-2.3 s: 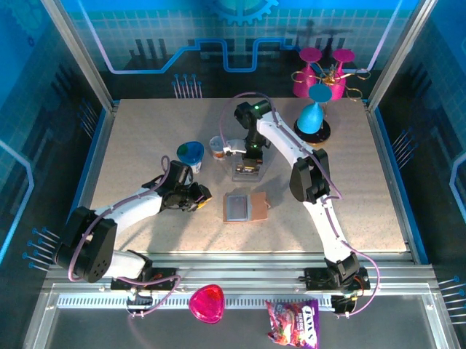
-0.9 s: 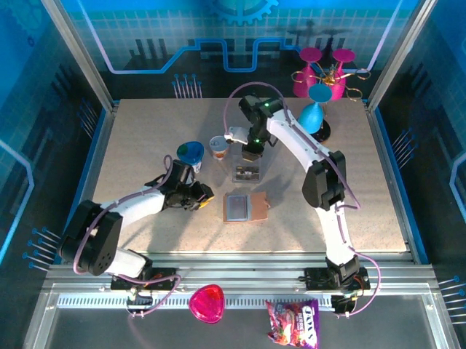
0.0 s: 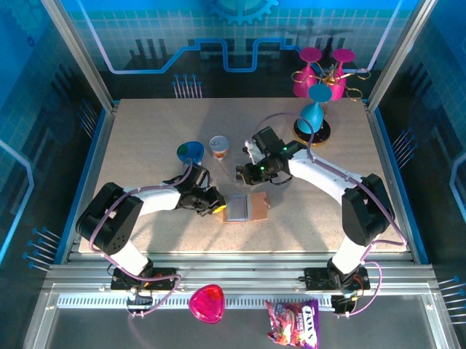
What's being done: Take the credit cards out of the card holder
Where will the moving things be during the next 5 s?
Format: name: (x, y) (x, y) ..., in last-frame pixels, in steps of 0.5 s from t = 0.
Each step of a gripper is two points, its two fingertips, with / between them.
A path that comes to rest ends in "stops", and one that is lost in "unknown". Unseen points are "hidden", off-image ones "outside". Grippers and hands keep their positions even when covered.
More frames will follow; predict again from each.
robot's left gripper: (223, 207)/(225, 206) (224, 207)/(225, 207) (224, 208)/(225, 207) (224, 208)/(225, 208) (224, 208)/(225, 208) (224, 208)/(225, 207) (231, 204)/(235, 200) (233, 204)/(236, 202) (234, 204)/(237, 201) (238, 200)/(245, 194) (250, 202)/(259, 196)
robot's right gripper: (246, 180)/(248, 180) (239, 192)/(241, 192) (235, 207)/(239, 206) (235, 208)/(243, 207) (238, 209)/(246, 209) (240, 209)/(248, 209) (240, 209)/(247, 210) (241, 209)/(248, 209) (243, 200)/(250, 201) (253, 190)/(260, 191) (260, 189)/(267, 190)

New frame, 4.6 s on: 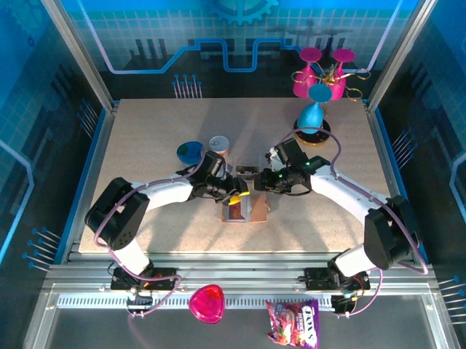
robot's left gripper: (241, 199)/(248, 193) (252, 203)/(261, 196) (252, 203)/(262, 197) (243, 203)/(251, 196) (233, 205)/(237, 201) (231, 209)/(233, 207) stops
robot's right gripper: (255, 187)/(262, 189) (260, 189)/(267, 190) (260, 189)/(268, 191) (258, 191)/(265, 193) (247, 198)/(252, 199) (241, 207)/(245, 207) (239, 207)/(243, 207) (238, 208)/(245, 208) (240, 208)/(247, 208) (240, 205)/(247, 206) (243, 206)/(249, 207)

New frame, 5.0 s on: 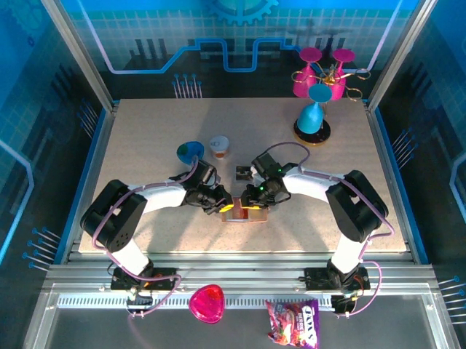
red credit card: (240, 208) (240, 208) (240, 208) (241, 208) (243, 208) (247, 207) stops
robot's right gripper: (243, 206)/(249, 207) (245, 206)/(250, 207) (244, 207)/(248, 209) (245, 208)/(248, 209) (247, 208)/(248, 208) (253, 206)/(253, 207) stops

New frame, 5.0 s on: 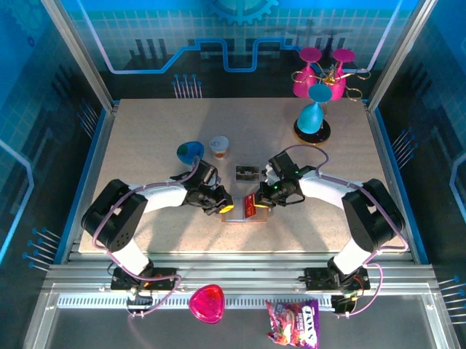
red credit card: (250, 206) (252, 195) (254, 185) (253, 173) (250, 163) (248, 159) (248, 160) (248, 159) (248, 159) (248, 161) (248, 170)
robot's left gripper: (231, 208)/(232, 207) (225, 203)/(227, 201) (218, 201)/(221, 198) (213, 202)/(217, 199) (210, 201)/(214, 197) stops
robot's right gripper: (255, 204)/(255, 204) (257, 196)/(257, 196) (258, 182)/(258, 182) (258, 174)/(258, 174) (253, 159)/(253, 159) (249, 154)/(249, 154) (249, 161)/(249, 161) (248, 159)/(248, 155) (246, 155)/(247, 150) (246, 156)/(247, 151) (248, 152)/(249, 145)

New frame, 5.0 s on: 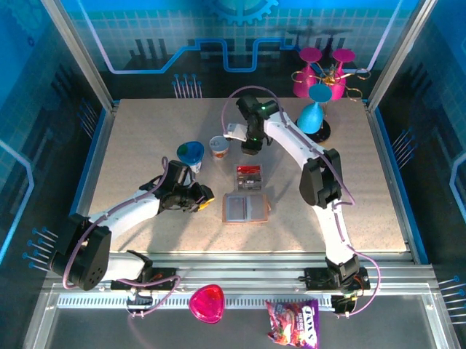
robot's left gripper: (208, 202)/(213, 198) (213, 203)/(217, 200) (219, 208)/(224, 204) (219, 208)/(224, 204) (220, 208)/(224, 205) (222, 210)/(224, 209) stops
robot's right gripper: (248, 152)/(249, 144) (249, 158)/(253, 152) (248, 190)/(252, 188) (239, 194)/(244, 194) (238, 189)/(242, 189) (236, 188)/(240, 188) (236, 203)/(239, 203) (234, 206)/(240, 207) (236, 208)/(243, 209) (239, 208)/(246, 209) (241, 209)/(248, 210)

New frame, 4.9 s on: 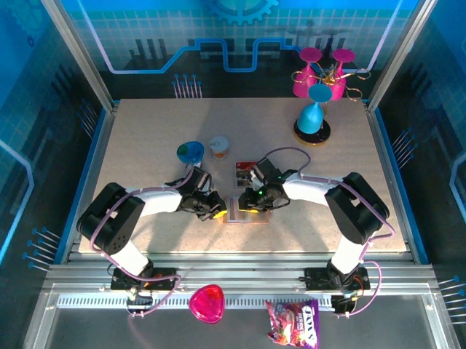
robot's left gripper: (224, 213)/(226, 212) (227, 208)/(230, 205) (231, 209)/(235, 206) (233, 208)/(235, 206) (233, 208)/(237, 205) (234, 208)/(238, 205) (235, 208)/(238, 206) (240, 201)/(245, 197) (249, 200)/(256, 194) (254, 202)/(262, 196) (253, 202)/(261, 197)
robot's right gripper: (241, 209)/(248, 210) (241, 209)/(247, 210) (241, 208)/(247, 210) (242, 209)/(248, 210) (242, 209)/(248, 210) (242, 209)/(248, 211) (242, 208)/(248, 210) (249, 198)/(255, 200) (260, 193)/(266, 195) (266, 193)/(272, 195) (264, 194)/(270, 196)

